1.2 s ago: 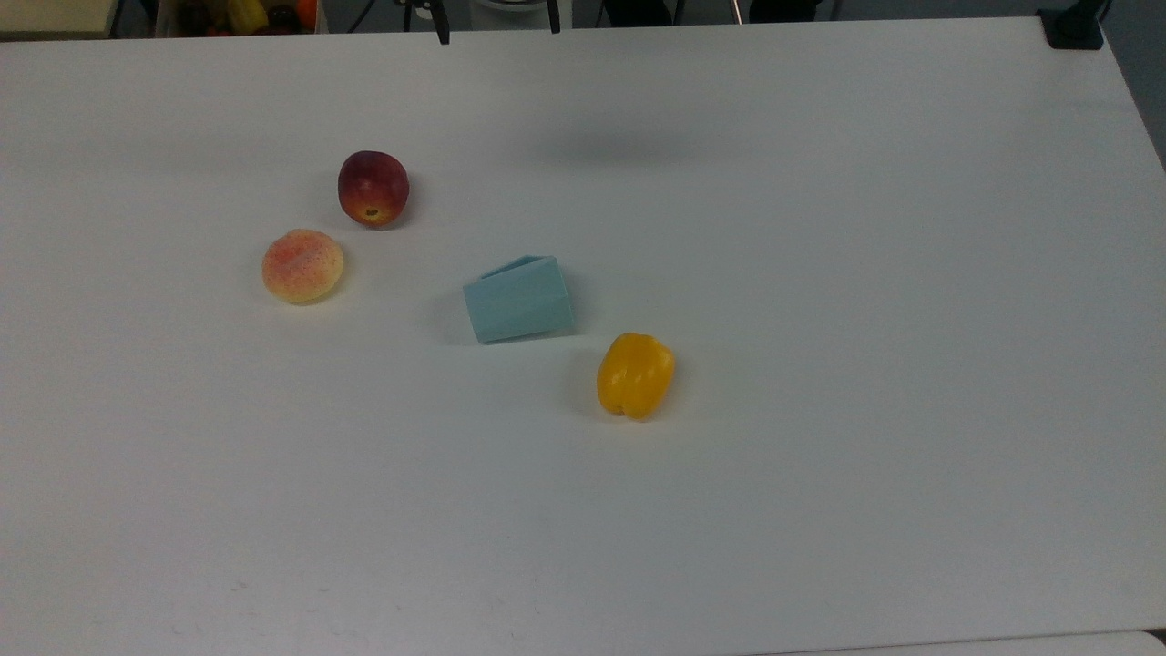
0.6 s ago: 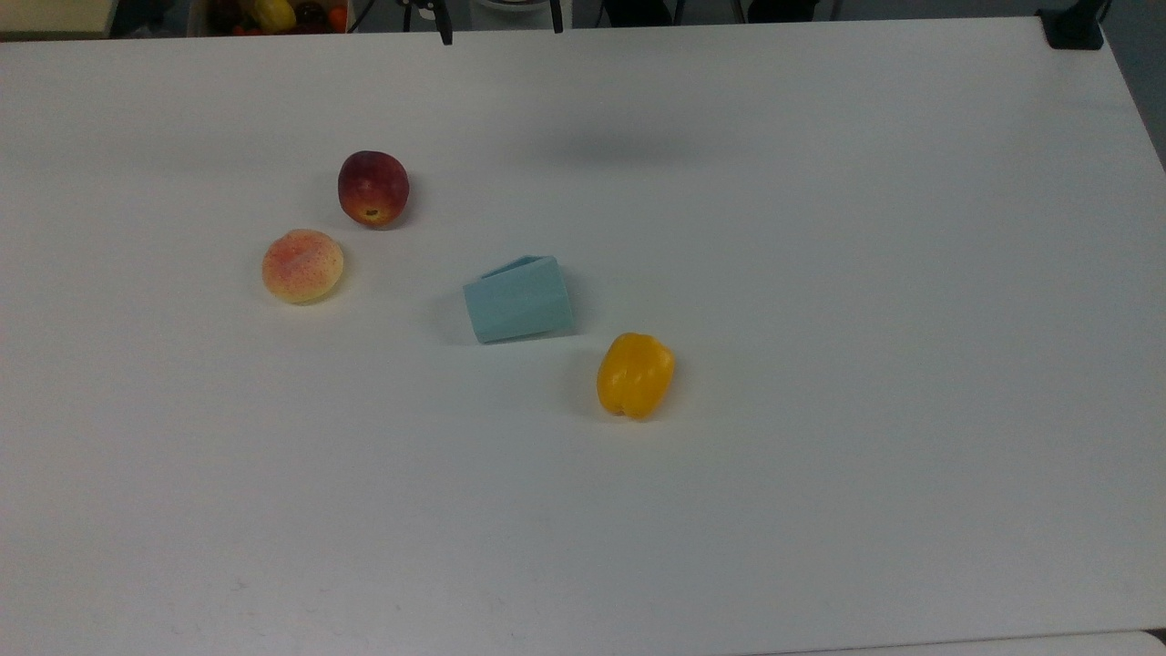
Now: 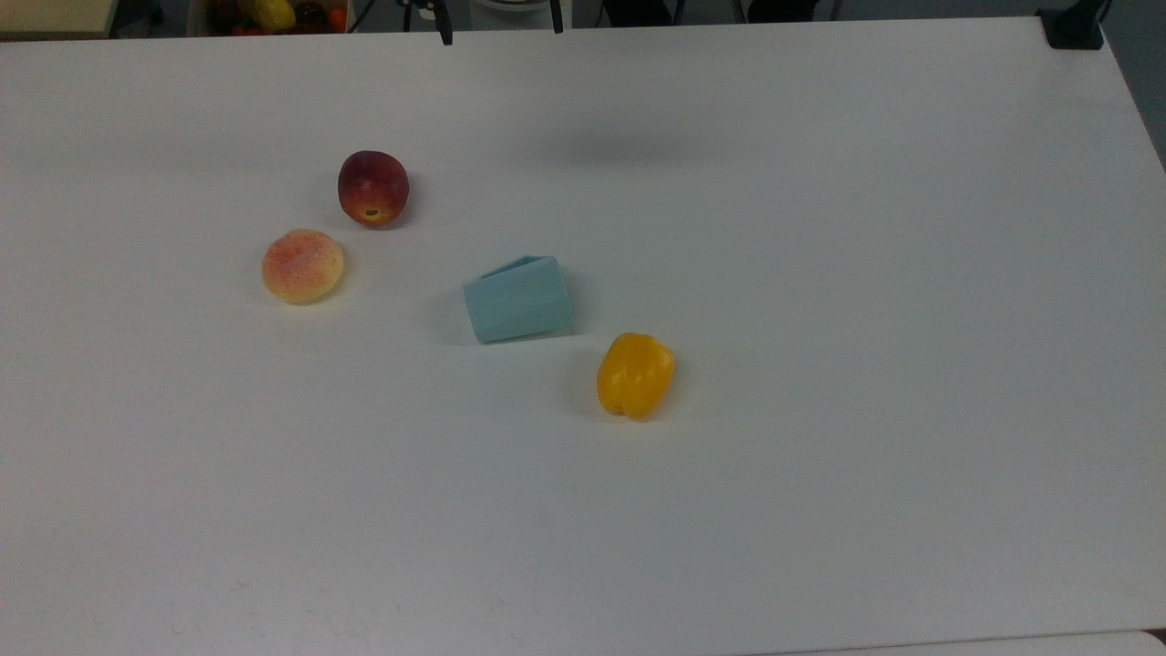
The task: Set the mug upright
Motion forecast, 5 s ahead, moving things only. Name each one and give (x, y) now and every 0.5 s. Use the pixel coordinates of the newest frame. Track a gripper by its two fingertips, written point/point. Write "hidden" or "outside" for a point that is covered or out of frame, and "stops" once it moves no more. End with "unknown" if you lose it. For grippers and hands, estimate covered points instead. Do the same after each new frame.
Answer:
teal hexagonal mug: (519, 301) (519, 301) (519, 301) (519, 301) (519, 301) (519, 301) (519, 301) (515, 302) (508, 305) (507, 294) (511, 263)
gripper: (452, 41)/(550, 30) (454, 41)/(552, 30) (455, 43)/(553, 31) (480, 91)/(574, 82) (494, 179)/(580, 186) (531, 249)/(601, 267) (511, 275)/(574, 290) (483, 287)/(537, 300) (478, 297)/(508, 303) (466, 291)/(484, 295) (475, 268)/(482, 269)

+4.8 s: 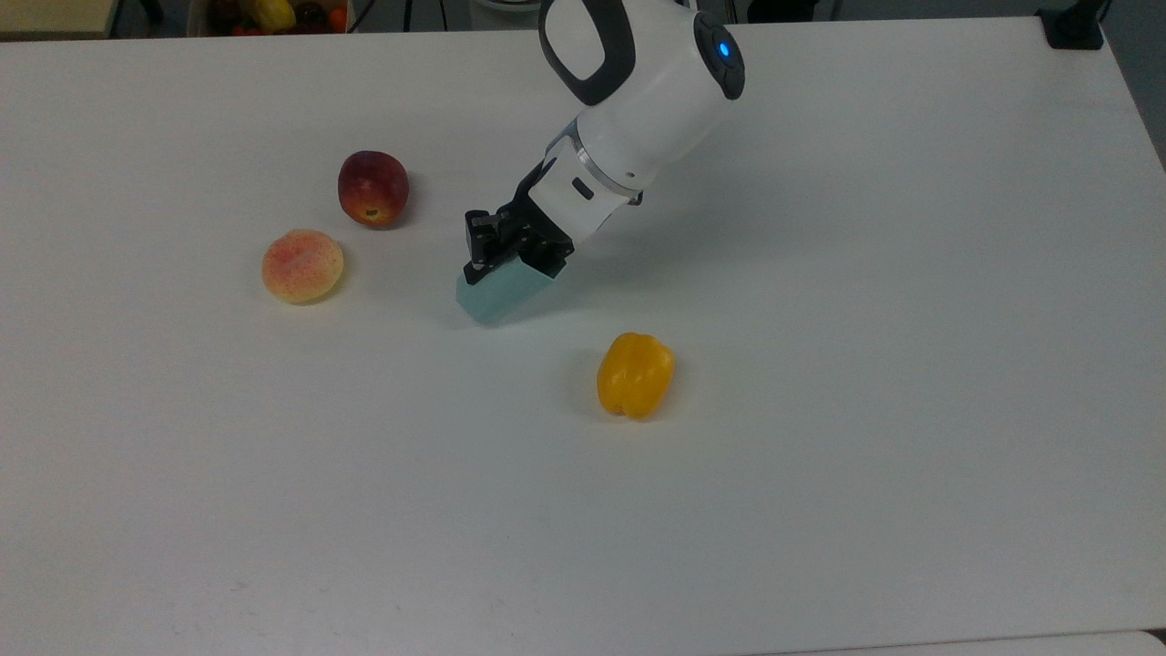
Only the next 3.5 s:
teal hexagonal mug: (507, 281) (521, 228) (507, 205) (507, 227) (517, 242) stops
gripper: (471, 279)/(479, 280) (475, 234)/(484, 234) (476, 229)/(484, 226) (477, 254)/(485, 250) (486, 275)/(506, 263) (460, 272)/(527, 231) (456, 159)/(542, 126) outside

